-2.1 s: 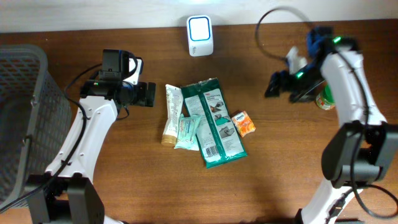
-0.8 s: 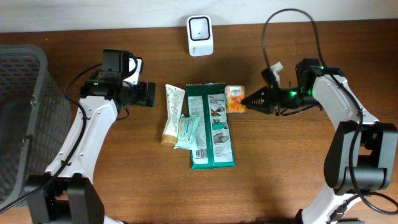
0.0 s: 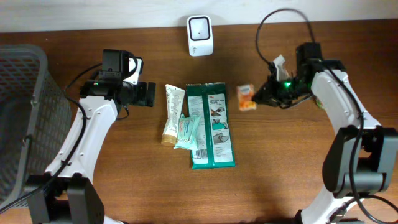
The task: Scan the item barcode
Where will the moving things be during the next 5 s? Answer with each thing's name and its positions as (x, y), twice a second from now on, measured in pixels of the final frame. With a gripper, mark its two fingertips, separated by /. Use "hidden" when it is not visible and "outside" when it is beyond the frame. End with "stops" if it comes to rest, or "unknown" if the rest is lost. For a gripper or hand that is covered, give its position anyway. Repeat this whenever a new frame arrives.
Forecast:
small orange tissue pack: (246, 98) (255, 105) (263, 113) (263, 117) (252, 115) (246, 114) (229, 107) (226, 93) (223, 83) hidden hidden
robot's right gripper: (254, 100)/(254, 101) (264, 118)/(266, 118) (286, 117)/(291, 117) (260, 114)/(265, 114) (255, 119)/(266, 121) (253, 121)/(253, 122) (231, 112)/(231, 112) (227, 101)/(227, 101) (227, 85)/(227, 85) (222, 93)/(223, 93) (222, 18)/(222, 18)

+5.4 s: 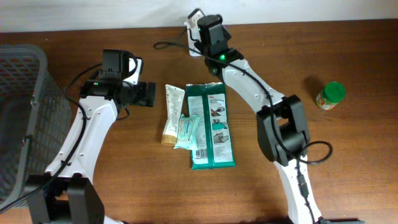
small orange tissue pack: hidden hidden hidden (239, 20) (239, 33) (249, 63) (272, 100) (277, 101) stops
robot's left gripper: (119, 92)/(150, 94) (119, 92)/(150, 94) (119, 92)/(150, 94) (119, 92)/(150, 94) (82, 100)/(113, 94) (73, 103)/(105, 95) (73, 103)/(105, 96) (73, 103)/(105, 96) (73, 103)/(105, 96) (77, 94)/(109, 87) (97, 83)/(129, 85)
robot's right gripper: (210, 27)/(210, 27) (211, 23)/(211, 23) (212, 29)/(212, 29) (248, 30)/(248, 30) (246, 40)/(246, 40) (259, 75)/(259, 75) (275, 101)/(281, 101) (255, 81)/(274, 81) (225, 86)/(246, 83) (225, 86)/(246, 83) (218, 87)/(245, 83)

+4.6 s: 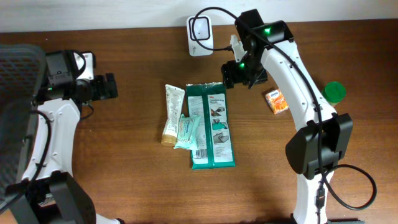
large green and white 3M package: (210, 126) (210, 126) (210, 126) (209, 126) (209, 126) (221, 111) (239, 86) (234, 110) (234, 112) (236, 114) (241, 120)
robot's left gripper: (81, 91)/(112, 86) (97, 83)/(129, 85) (97, 83)/(129, 85) (97, 83)/(129, 85) (130, 79)/(156, 82) (142, 79)/(168, 83) stops
robot's right gripper: (225, 86)/(246, 83) (215, 89)/(237, 86) (201, 116)/(218, 113) (213, 118)/(226, 118) (213, 117)/(216, 118) (235, 96)/(235, 96) (249, 81)/(249, 81) (249, 142)/(255, 144) (244, 73)/(256, 73) (238, 74)/(248, 74) (247, 100)/(257, 100)

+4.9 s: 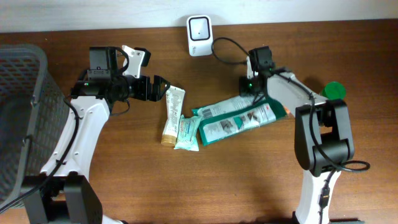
small orange tissue pack: (283, 103) (285, 104) (289, 105) (293, 104) (296, 104) stops
large green and white 3M package: (240, 118) (243, 127) (243, 127) (245, 119) (248, 112) (249, 112) (245, 116) (234, 116) (238, 109) (237, 108) (228, 109)
robot's left gripper: (142, 80)/(168, 84) (142, 80)/(168, 84) (142, 80)/(168, 84) (142, 80)/(168, 84) (142, 80)/(168, 84) (142, 80)/(168, 84) (142, 80)/(168, 84) (142, 80)/(168, 84) (172, 83)/(172, 83) (179, 87)/(179, 87) (184, 97)/(184, 97)
robot's right gripper: (242, 89)/(252, 89) (249, 119)/(259, 118) (211, 126)/(220, 121) (208, 122)/(218, 120) (227, 91)/(236, 94) (253, 90)/(267, 88) (250, 115)/(264, 113) (228, 116)/(239, 115) (242, 97)/(254, 99) (256, 106)/(264, 109) (235, 114)/(242, 115)

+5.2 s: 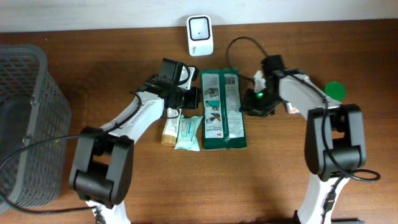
large green and white 3M package: (223, 110) (223, 110) (223, 110) (217, 109) (215, 109) (218, 107) (227, 91) (228, 54) (222, 25) (230, 30) (230, 30)
robot's left gripper: (199, 98)/(199, 98) (210, 108)/(210, 108) (204, 112)/(204, 112) (203, 112)/(203, 112) (198, 109)/(198, 109) (141, 74)/(154, 72) (123, 76)/(155, 70) stops
robot's right gripper: (241, 111)/(248, 113) (248, 110)/(255, 113) (244, 114)/(250, 117) (222, 114)/(227, 116) (224, 114)/(224, 114) (224, 111)/(224, 111) (232, 105)/(232, 105) (232, 68)/(232, 68) (230, 42)/(231, 42) (223, 32)/(223, 32) (231, 34)/(231, 34)

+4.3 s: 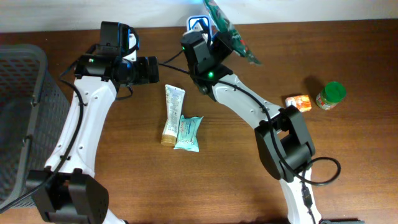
large green and white 3M package: (230, 30) (230, 30) (229, 30) (229, 30) (235, 32) (262, 57) (291, 68) (298, 83) (298, 86) stops
robot's left gripper: (122, 76)/(154, 70) (122, 76)/(154, 70) (123, 76)/(154, 70) (123, 76)/(154, 70) (123, 76)/(154, 70) (93, 80)/(124, 69) (82, 82)/(113, 70) stops
robot's right gripper: (228, 34)/(228, 34) (224, 35)/(224, 35) (228, 37)/(228, 37) (230, 36)/(230, 36) (246, 43)/(246, 43) (264, 62)/(264, 62) (298, 67)/(298, 67) (303, 86)/(316, 92) (221, 95)/(236, 95) (189, 120)/(203, 121) (192, 121)/(193, 121)

